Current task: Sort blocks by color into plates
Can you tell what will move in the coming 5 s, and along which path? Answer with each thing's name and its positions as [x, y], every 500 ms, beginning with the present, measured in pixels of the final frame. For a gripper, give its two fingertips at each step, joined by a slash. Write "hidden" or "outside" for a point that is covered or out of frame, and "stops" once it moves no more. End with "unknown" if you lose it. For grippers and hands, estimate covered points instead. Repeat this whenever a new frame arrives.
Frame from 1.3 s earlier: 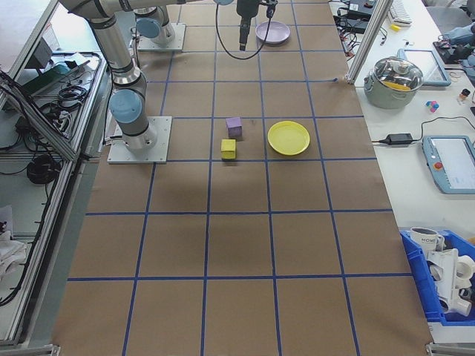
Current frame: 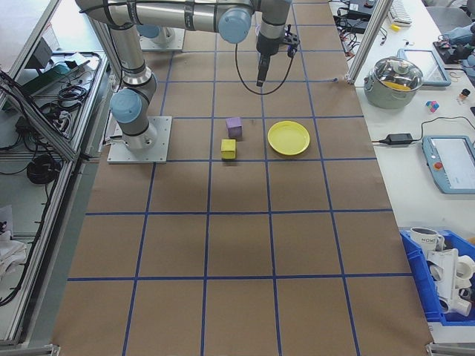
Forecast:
yellow block: [229, 149] [229, 149] [229, 149] [229, 149] [227, 149] [242, 144] [266, 136] [288, 129] [293, 132] stops
left gripper: [259, 86]/[260, 81] [250, 110]/[252, 104] [242, 134]/[243, 127] [234, 156]/[235, 148] [231, 156]/[233, 148] [245, 152]/[246, 143] [268, 145]/[270, 136] [290, 137]/[293, 129] [290, 134]/[293, 127] [279, 130]/[283, 124] [240, 125]/[245, 119]

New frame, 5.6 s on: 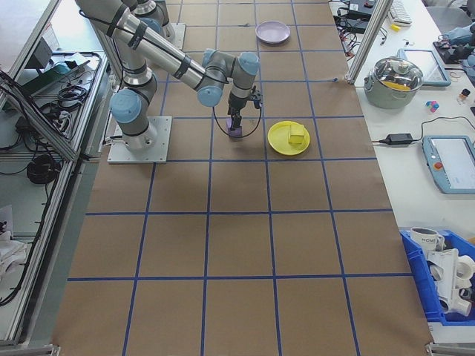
purple block: [234, 127] [236, 120] [238, 113] [240, 102] [243, 81] [245, 63] stops
left gripper: [234, 130]/[236, 122] [236, 124]/[238, 116] [239, 118]/[240, 110] [241, 107]/[243, 99] [244, 86]/[244, 78] [246, 68]/[246, 60] [246, 70]/[247, 63] [247, 72]/[247, 65] [243, 72]/[243, 65] [237, 70]/[237, 62] [237, 69]/[236, 61]

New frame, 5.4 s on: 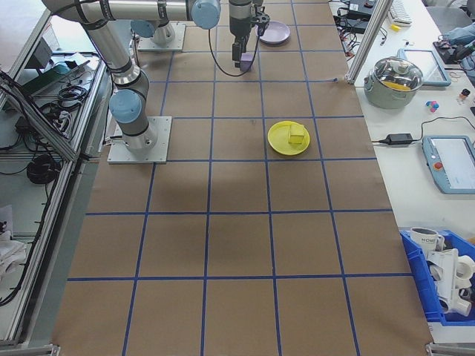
purple block: [246, 62] [246, 62] [246, 62] [246, 62] [248, 55] [252, 44] [265, 21] [271, 16] [274, 20] [275, 26] [276, 31]
right gripper: [244, 42]/[245, 36] [243, 59]/[244, 53] [244, 62]/[245, 56] [245, 66]/[246, 59] [247, 59]/[248, 52] [251, 48]/[252, 41] [266, 25]/[266, 19] [272, 19]/[273, 13] [275, 23]/[275, 17] [274, 20]/[275, 15] [274, 19]/[275, 13]

